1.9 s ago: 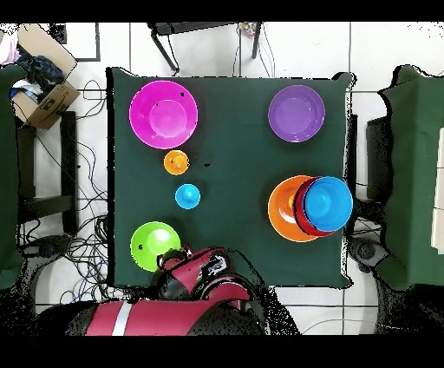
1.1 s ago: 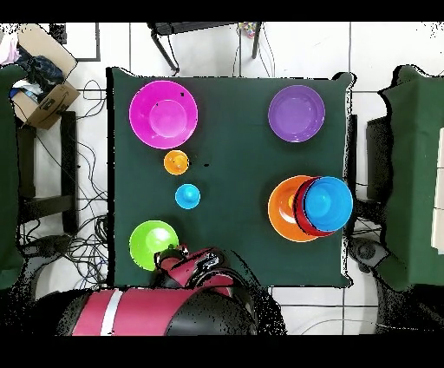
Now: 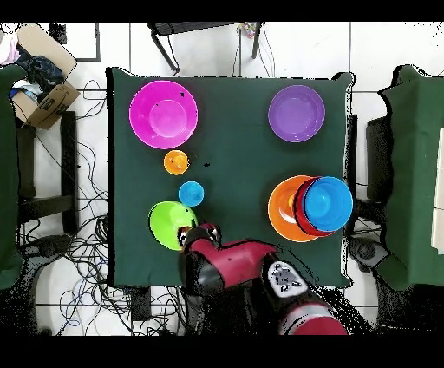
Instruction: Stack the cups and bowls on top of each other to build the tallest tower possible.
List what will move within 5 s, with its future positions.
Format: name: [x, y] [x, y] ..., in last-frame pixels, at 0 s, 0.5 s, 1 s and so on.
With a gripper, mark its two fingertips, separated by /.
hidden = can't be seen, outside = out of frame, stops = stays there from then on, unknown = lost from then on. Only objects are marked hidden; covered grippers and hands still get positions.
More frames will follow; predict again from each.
green bowl: [173, 226] [200, 224] [211, 223] [226, 225] [258, 226] [290, 223] [310, 217] [321, 205] [331, 196] [337, 194] [333, 193]
gripper: [194, 219]/[194, 219] [224, 221]/[224, 221] [235, 219]/[235, 219] [249, 222]/[249, 222] [280, 214]/[280, 214] [311, 208]/[311, 208] [327, 201]/[327, 201] [338, 184]/[338, 184] [348, 177]/[348, 177] [352, 175]/[352, 175] [348, 174]/[348, 174]

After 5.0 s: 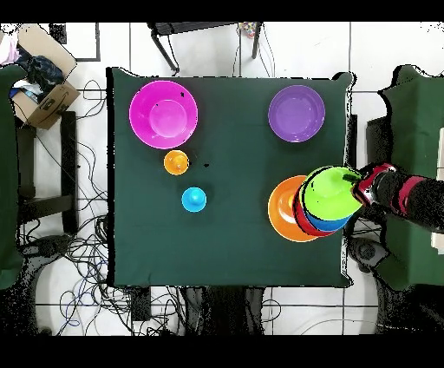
green bowl: [333, 193] [328, 192] [328, 191] [325, 193] [322, 202] [318, 213] [315, 216] [310, 214] [306, 213] stops
blue bowl: [328, 203] [327, 203] [327, 202] [324, 199] [321, 201] [318, 205] [315, 208] [310, 207] [306, 207] [304, 207] [303, 210]
red bowl: [321, 206] [321, 206] [320, 204] [318, 202] [316, 203] [313, 208] [311, 210] [307, 210] [304, 209] stops
gripper: [348, 174]/[348, 174] [343, 174]/[343, 174] [344, 172]/[344, 172] [341, 174]/[341, 174] [337, 184]/[337, 184] [332, 195]/[332, 195] [329, 198]/[329, 198] [323, 194]/[323, 194] [317, 192]/[317, 192] [316, 193]/[316, 193] [318, 198]/[318, 198]

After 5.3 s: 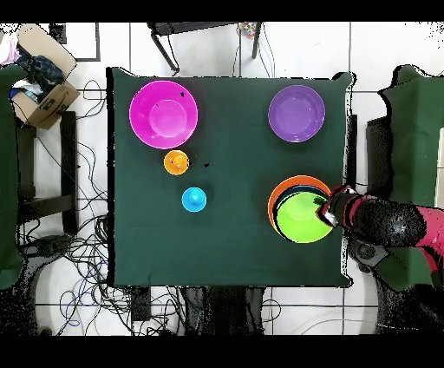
green bowl: [304, 217] [300, 217] [294, 193] [293, 192] [294, 192] [296, 192] [300, 191] [300, 190] [308, 190] [309, 190] [302, 190]
blue bowl: [303, 212] [300, 211] [296, 195] [296, 194] [296, 194] [298, 194] hidden hidden hidden hidden hidden
red bowl: [302, 212] [300, 211] [298, 199] [297, 199] [297, 198] [299, 198] [301, 197] [302, 197] [307, 196] [308, 196] [302, 196]
gripper: [317, 198]/[317, 198] [312, 198]/[314, 196] [307, 202]/[317, 192] [307, 203]/[317, 192] [307, 203]/[317, 193] [312, 202]/[322, 191] [318, 200]/[328, 190] [320, 199]/[331, 189] [322, 198]/[333, 187] [328, 197]/[339, 186] [325, 196]/[336, 185]

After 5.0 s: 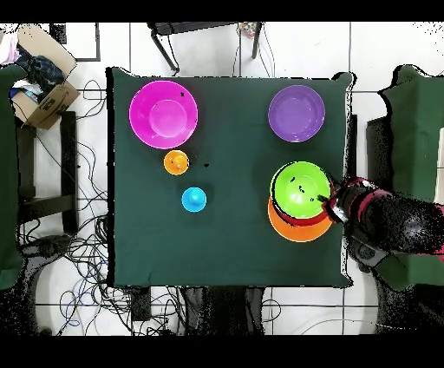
gripper: [325, 196]/[336, 185] [291, 172]/[302, 160] [233, 156]/[245, 145] [213, 156]/[226, 148] [226, 154]/[239, 147] [245, 143]/[260, 137] [265, 139]/[280, 134] [272, 125]/[286, 120] [277, 118]/[290, 114] [280, 107]/[293, 103] [278, 110]/[291, 105]

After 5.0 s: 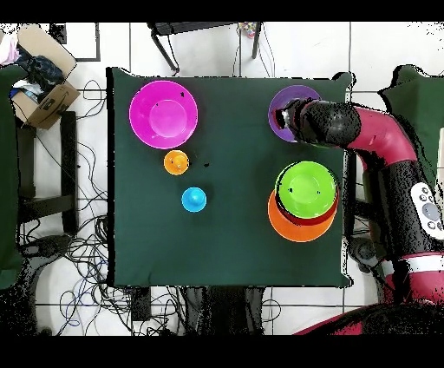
gripper: [278, 110]/[291, 105] [278, 112]/[291, 107] [276, 116]/[289, 111] [274, 118]/[286, 113] [271, 119]/[283, 114] [266, 124]/[278, 119] [263, 128]/[275, 122] [261, 130]/[272, 124] [266, 127]/[277, 121] [271, 125]/[282, 120] [276, 121]/[278, 120]

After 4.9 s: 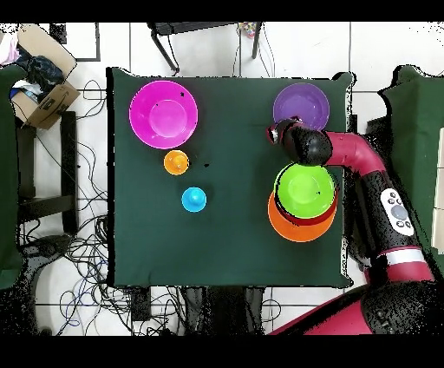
purple bowl: [301, 111] [302, 108] [313, 110] [333, 112] [350, 116] [350, 124] [334, 131] [323, 147] [327, 166] [316, 173] [310, 173]
gripper: [275, 122]/[278, 121] [277, 120]/[280, 118] [292, 119]/[292, 119] [310, 123]/[310, 123] [323, 129]/[323, 129] [322, 136]/[322, 136] [306, 146]/[306, 146] [292, 157]/[292, 157] [300, 175]/[300, 175] [288, 183]/[288, 183] [281, 183]/[281, 183]

